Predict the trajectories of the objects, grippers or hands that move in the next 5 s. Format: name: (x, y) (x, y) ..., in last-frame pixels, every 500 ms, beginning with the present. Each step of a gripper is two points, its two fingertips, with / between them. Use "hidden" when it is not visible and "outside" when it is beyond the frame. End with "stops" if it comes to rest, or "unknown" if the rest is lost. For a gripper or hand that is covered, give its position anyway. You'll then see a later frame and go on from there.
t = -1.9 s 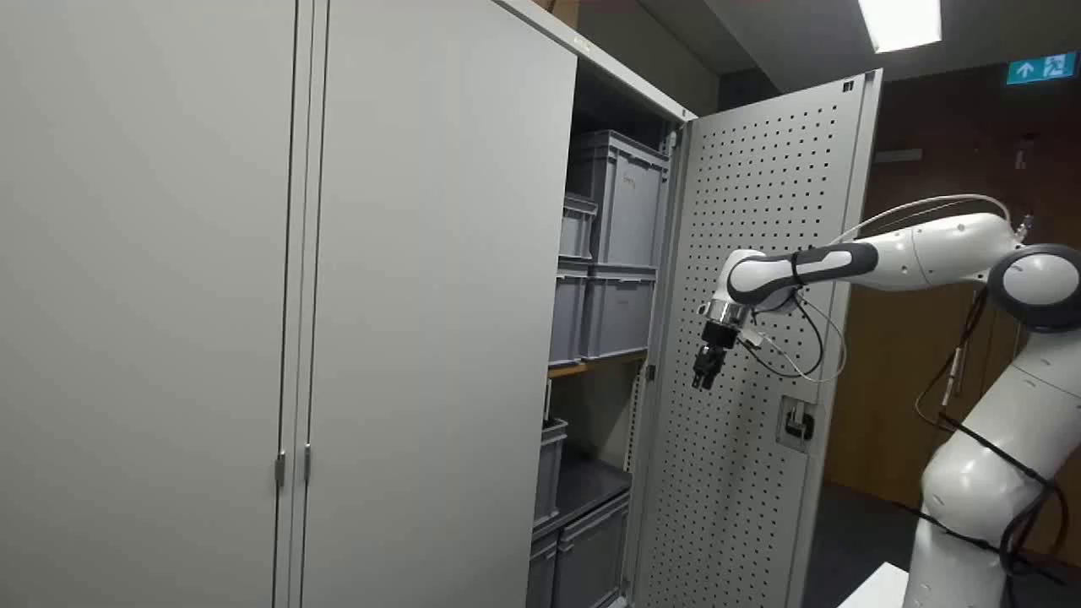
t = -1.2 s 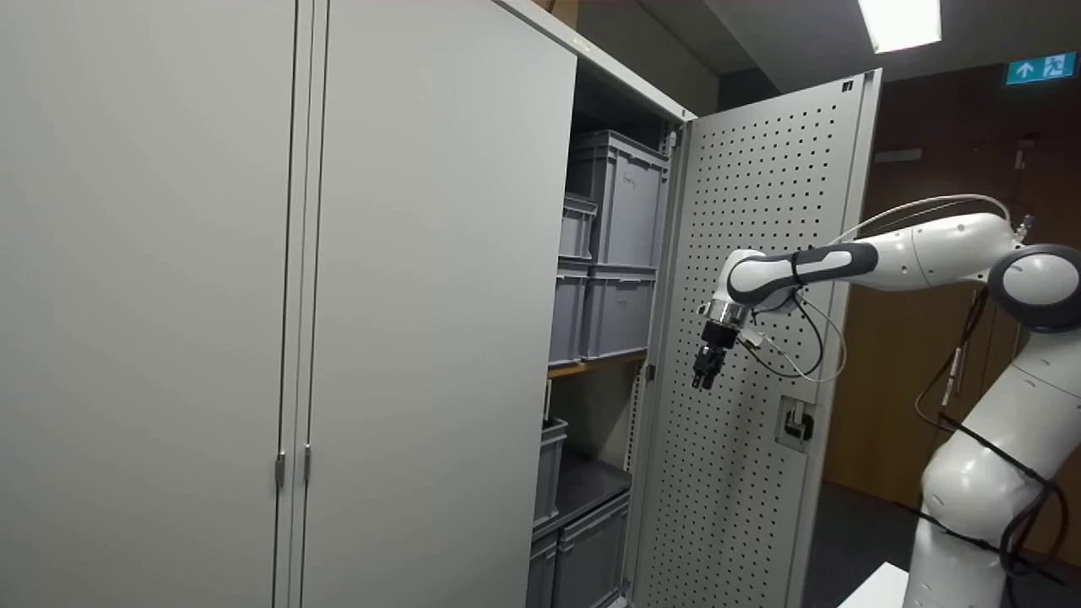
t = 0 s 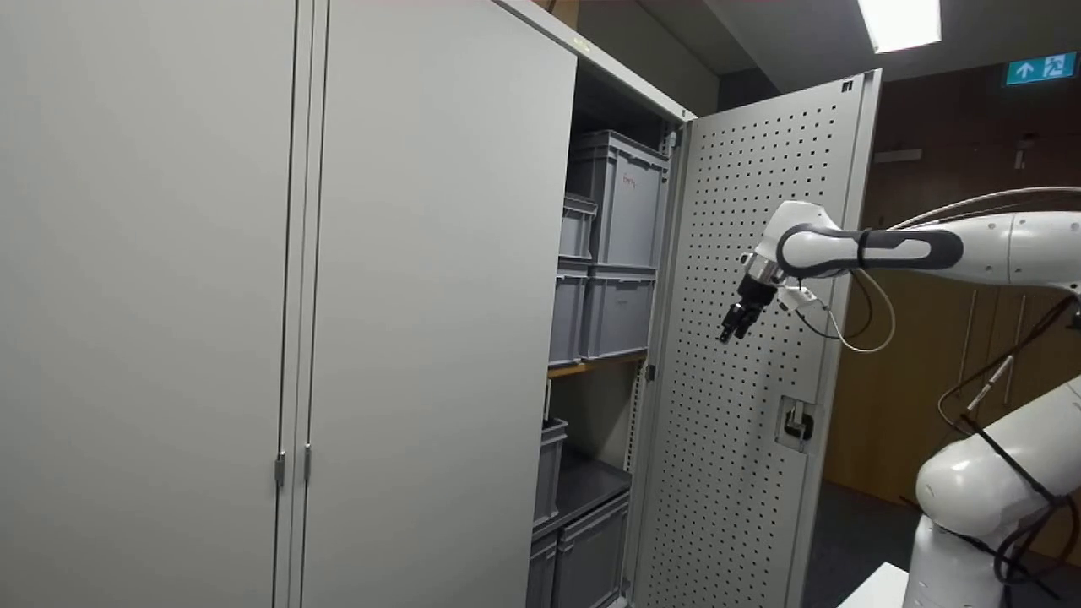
gripper: (736, 337)/(721, 343) (762, 309)/(746, 318) (782, 290)/(764, 303) (802, 276)/(782, 290) (813, 270)/(791, 285) (822, 265)/(800, 281) (850, 260)/(824, 276) (879, 266)/(849, 279) (887, 263)/(856, 273) (890, 243)/(858, 252) (890, 244)/(860, 247)

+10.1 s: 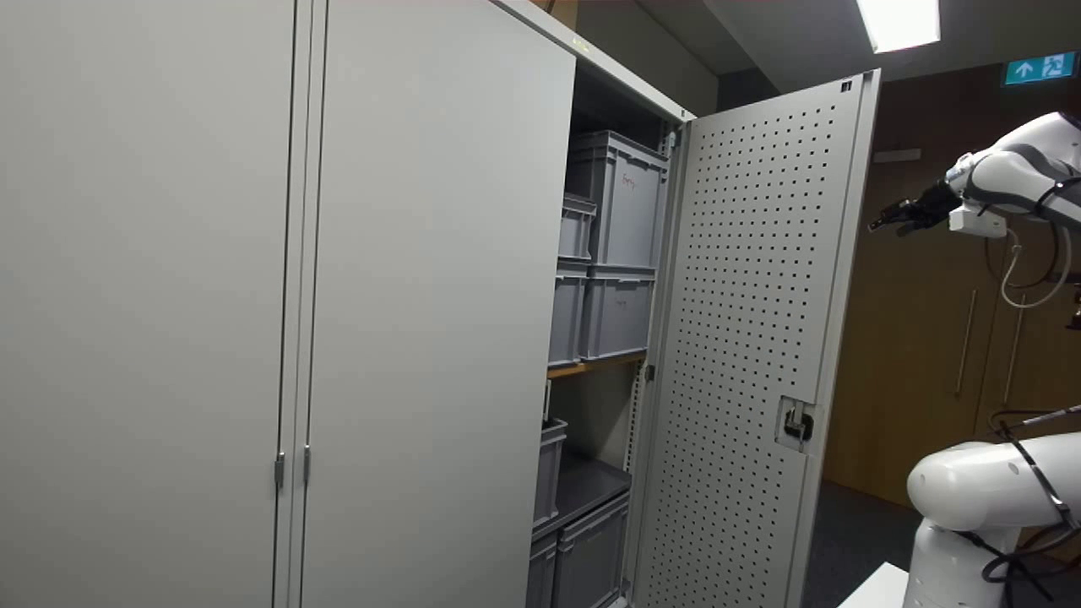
gripper: (897, 232)/(871, 229) (897, 232)/(871, 229) (897, 232)/(871, 229) (897, 232)/(871, 229) (897, 232)/(871, 229) (900, 237)/(873, 233) (903, 246)/(878, 243) (887, 240)/(862, 236) (877, 238)/(855, 233) (872, 237)/(851, 231) (865, 233)/(846, 227)

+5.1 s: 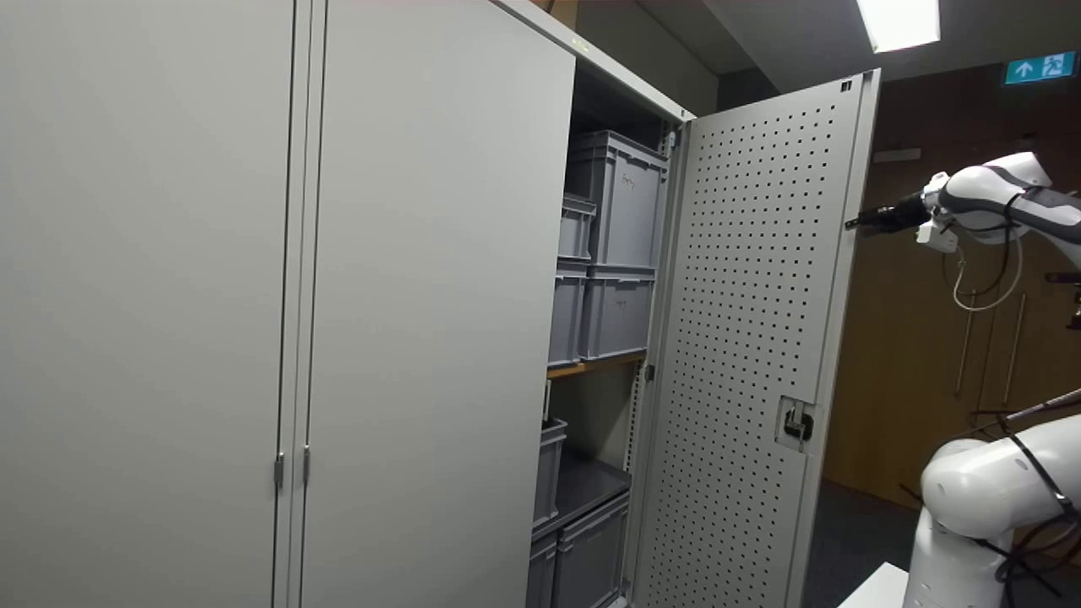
grey perforated cabinet door: (752, 346) (752, 346) (752, 346) (751, 346) (748, 345) (743, 344) (739, 343) (736, 342) (731, 341) (725, 340) (720, 339)
gripper: (864, 233)/(845, 227) (856, 231)/(839, 226) (850, 228)/(834, 224) (844, 225)/(829, 222) (837, 221)/(822, 218) (827, 215)/(813, 213) (817, 210)/(805, 207) (809, 206)/(798, 204) (800, 202)/(791, 200) (791, 199)/(783, 197) (783, 197)/(776, 195)

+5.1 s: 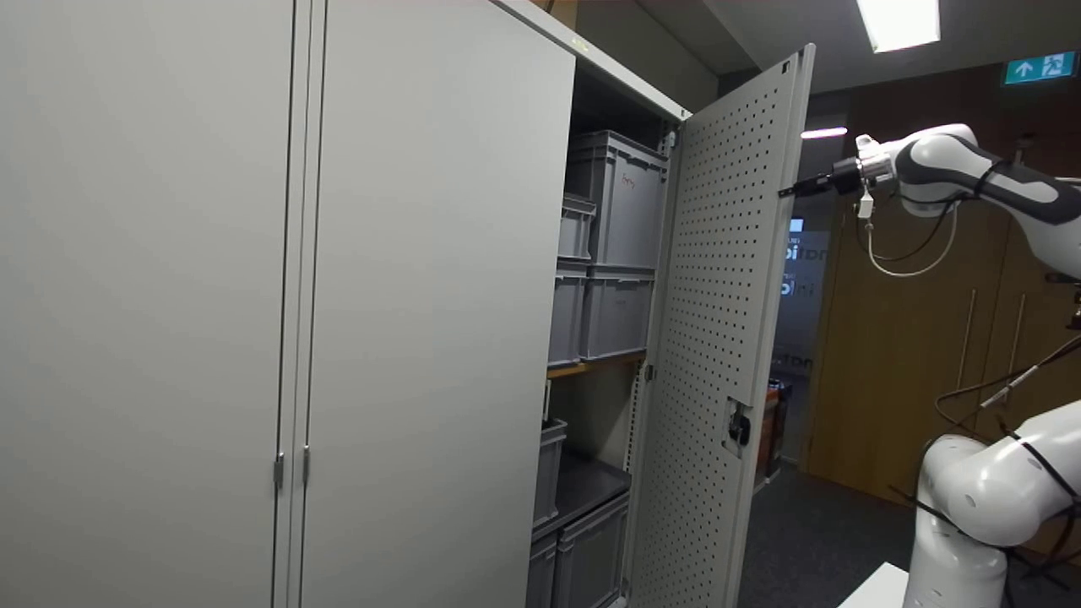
grey perforated cabinet door: (720, 339) (714, 338) (708, 337) (700, 335) (692, 333) (685, 332) stops
gripper: (782, 197)/(776, 195) (775, 194)/(769, 193) (763, 188)/(759, 187) (747, 185)/(743, 184) (733, 184)/(730, 183) (721, 185)/(718, 183) (708, 186)/(707, 183) (702, 188)/(700, 186) (711, 186)/(709, 184) (728, 187)/(728, 186) (749, 201)/(744, 199)

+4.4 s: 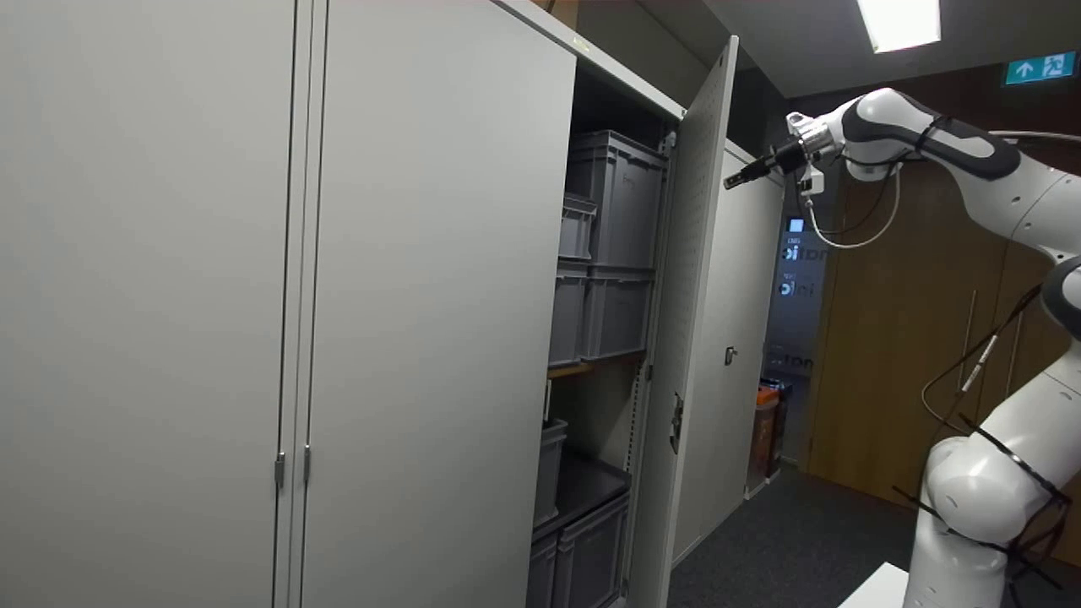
grey perforated cabinet door: (682, 331) (682, 331) (682, 331) (682, 331) (682, 331) (682, 331) (680, 330) (676, 327) (671, 325) (664, 323) (659, 323)
gripper: (724, 186)/(723, 184) (747, 197)/(742, 196) (749, 222)/(743, 219) (748, 236)/(741, 233) (732, 237)/(731, 237) (718, 230)/(717, 230) (708, 225)/(708, 225) (700, 223)/(700, 223) (688, 226)/(688, 226) (675, 226)/(675, 225) (668, 221)/(668, 221)

